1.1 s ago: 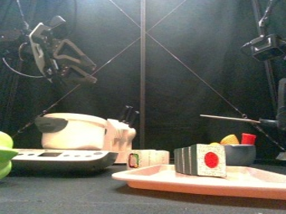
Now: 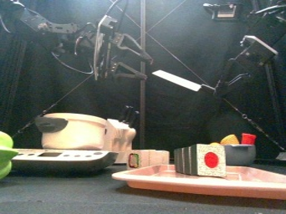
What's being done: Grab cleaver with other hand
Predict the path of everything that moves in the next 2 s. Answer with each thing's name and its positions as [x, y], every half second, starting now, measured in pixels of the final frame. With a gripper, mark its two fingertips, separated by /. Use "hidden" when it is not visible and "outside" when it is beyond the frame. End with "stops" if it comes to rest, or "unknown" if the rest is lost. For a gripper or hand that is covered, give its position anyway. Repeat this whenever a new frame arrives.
white-bladed cleaver with black handle: [185, 83] [181, 82] [179, 83] [179, 85] [179, 88]
left gripper: [152, 62]/[147, 78] [160, 65]/[153, 82] [163, 69]/[156, 83] [161, 74]/[156, 83] [159, 79]/[157, 83]
right gripper: [215, 92]/[218, 96] [212, 91]/[214, 95] [210, 91]/[213, 95] [210, 92]/[212, 97] [209, 94]/[212, 98]

